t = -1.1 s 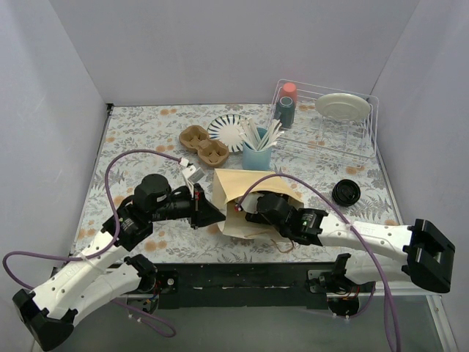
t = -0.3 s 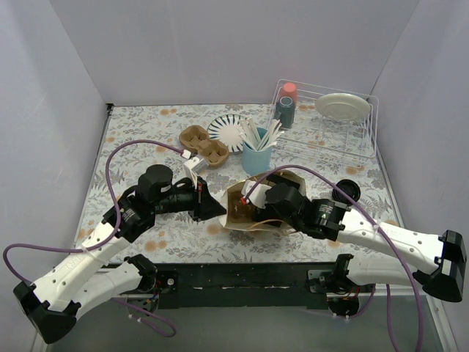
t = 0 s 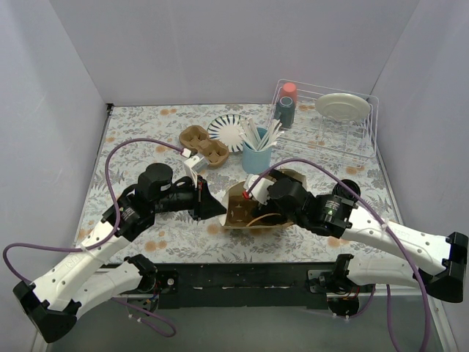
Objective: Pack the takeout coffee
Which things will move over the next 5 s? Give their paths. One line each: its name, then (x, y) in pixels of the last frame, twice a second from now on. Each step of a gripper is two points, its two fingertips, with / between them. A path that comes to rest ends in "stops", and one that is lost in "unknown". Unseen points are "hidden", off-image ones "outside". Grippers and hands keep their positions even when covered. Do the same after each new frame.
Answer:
brown paper bag: (262, 201) (259, 201) (258, 196) (257, 193) stops
white wrapped straw: (248, 136) (248, 136) (248, 136) (248, 136) (248, 136) (248, 136) (248, 136) (248, 136) (248, 135) (245, 132) (232, 119)
black-lidded coffee cup: (270, 215) (273, 212) hidden hidden (272, 198) stops
robot's left gripper: (226, 209)/(227, 210) (224, 206)/(228, 209) (219, 196)/(231, 204) (216, 181)/(232, 191) (215, 148)/(237, 152) (218, 122)/(231, 120) (234, 122)/(242, 121) (235, 128)/(242, 128) (239, 124)/(240, 124) (235, 116)/(237, 116) (215, 92)/(217, 92)
robot's right gripper: (267, 206)/(279, 182) (267, 200)/(283, 176) (265, 190)/(284, 165) (267, 178)/(291, 156) (274, 165)/(303, 147) (287, 180)/(314, 163) (299, 182)/(326, 165) (300, 181)/(327, 165) (297, 183)/(324, 166) (295, 179)/(323, 162) (291, 167)/(320, 150)

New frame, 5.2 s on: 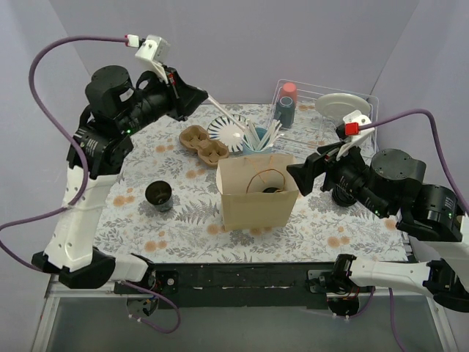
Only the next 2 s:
white wrapped straw: (228, 115) (220, 152) (225, 181) stops
robot's left gripper: (207, 93)/(208, 94) (205, 140)/(206, 141) (214, 149)/(225, 153) (217, 139)/(233, 148) (217, 145)/(231, 156)
robot's right gripper: (287, 165)/(316, 148) (285, 164)/(314, 147) (300, 173)/(330, 161) (298, 176)/(326, 169) (300, 173)/(327, 167)

